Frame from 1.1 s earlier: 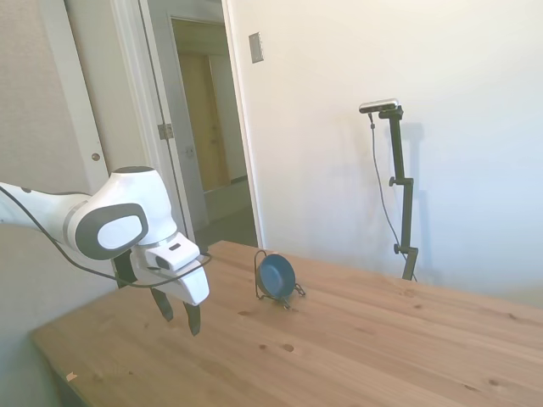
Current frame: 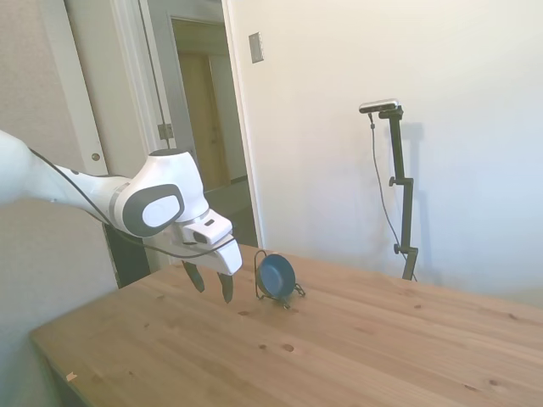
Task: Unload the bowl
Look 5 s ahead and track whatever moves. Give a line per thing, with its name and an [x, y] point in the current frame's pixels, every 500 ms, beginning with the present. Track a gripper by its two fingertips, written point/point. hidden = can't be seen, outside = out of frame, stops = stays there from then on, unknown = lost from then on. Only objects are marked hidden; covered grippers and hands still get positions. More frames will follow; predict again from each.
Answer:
gripper: [227, 300]/[203, 290] [256, 277]/[231, 269] [267, 266]/[241, 258] [273, 264]/[246, 255] [275, 264]/[249, 254] [283, 272]/[257, 259] [282, 273]/[256, 261] [281, 273]/[255, 261] [277, 275]/[255, 264] [267, 271]/[255, 265] [262, 267]/[260, 266]

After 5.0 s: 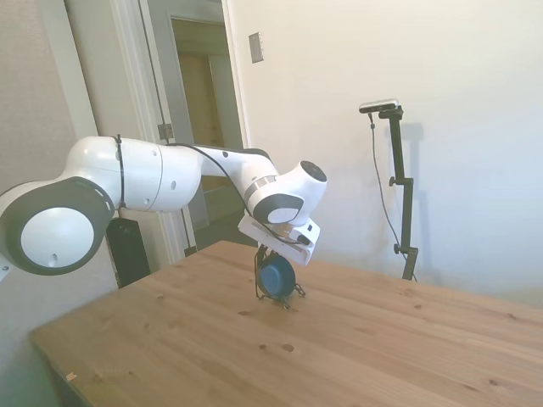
blue bowl: [276, 276] [275, 276] [266, 260] [256, 272] [252, 306] [255, 322] [265, 323] stops
gripper: [262, 267]/[260, 266] [259, 266]/[259, 266] [254, 244]/[254, 244] [219, 260]/[219, 260] [221, 304]/[221, 304] [232, 312]/[232, 312] [240, 314]/[240, 314] [241, 318]/[241, 318] [242, 320]/[237, 320] [246, 319]/[228, 319] [255, 297]/[224, 298]

